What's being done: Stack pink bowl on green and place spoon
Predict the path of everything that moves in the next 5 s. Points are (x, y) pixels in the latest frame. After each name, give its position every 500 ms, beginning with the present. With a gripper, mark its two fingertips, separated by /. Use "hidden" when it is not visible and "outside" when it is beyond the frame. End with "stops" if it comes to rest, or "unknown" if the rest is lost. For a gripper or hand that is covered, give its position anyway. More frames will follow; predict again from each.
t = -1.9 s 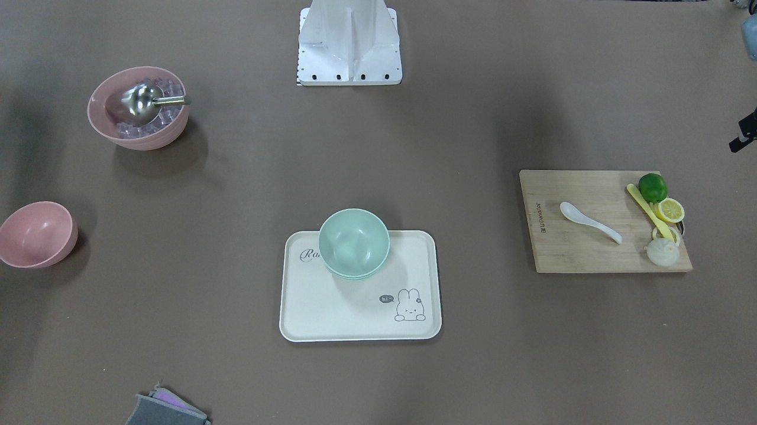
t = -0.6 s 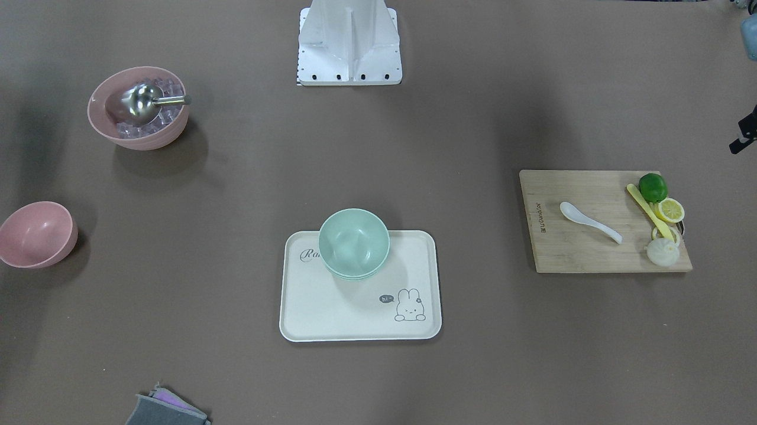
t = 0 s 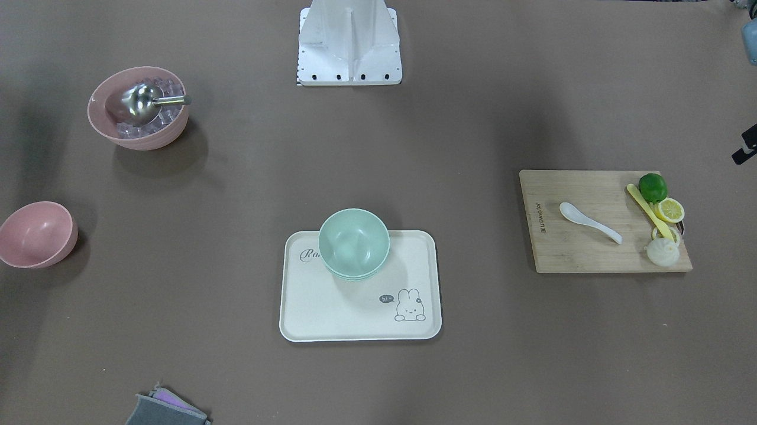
small pink bowl: (38, 235) (38, 235) (38, 235) (38, 235) (38, 235) (47, 240) (91, 255) (185, 258) (238, 251) (292, 243) (331, 239)
robot's left gripper: outside/(737, 161) outside/(736, 161) (732, 175)/(695, 175) (668, 192)/(633, 199) (632, 197)/(600, 207) (617, 207)/(591, 219) (613, 216)/(590, 231) (607, 222)/(591, 234) (605, 220)/(591, 231) (599, 224)/(596, 227) (592, 223)/(590, 225)
robot's right gripper: outside outside outside (7, 244)/outside (15, 242)/outside (18, 242)/(7, 243) (58, 260)/(56, 260) (152, 254)/(150, 254) (214, 243)/(212, 243) (261, 237)/(259, 237) (296, 235)/(294, 235)

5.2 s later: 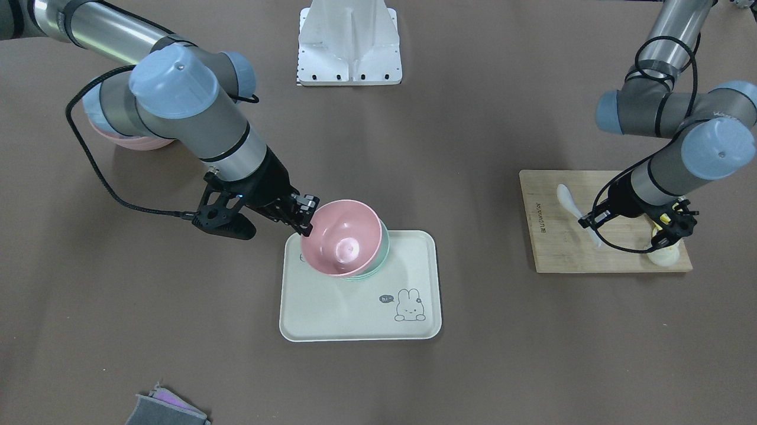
white ceramic spoon: (577, 212) (511, 221) (445, 229) (398, 245) (361, 261) stops
robot's left gripper: (584, 222)/(582, 223) (533, 233)/(531, 235) (462, 240)/(460, 242) (380, 251)/(377, 253) (419, 237)/(394, 250) (568, 202)/(540, 209) (710, 183)/(674, 178) outside/(747, 164) outside/(756, 167) stops
robot's right gripper: (307, 233)/(306, 232) (329, 224)/(321, 223) (319, 224)/(284, 220) (222, 217)/(182, 214) (178, 220)/(139, 216) (76, 226)/(36, 227) outside outside outside outside outside

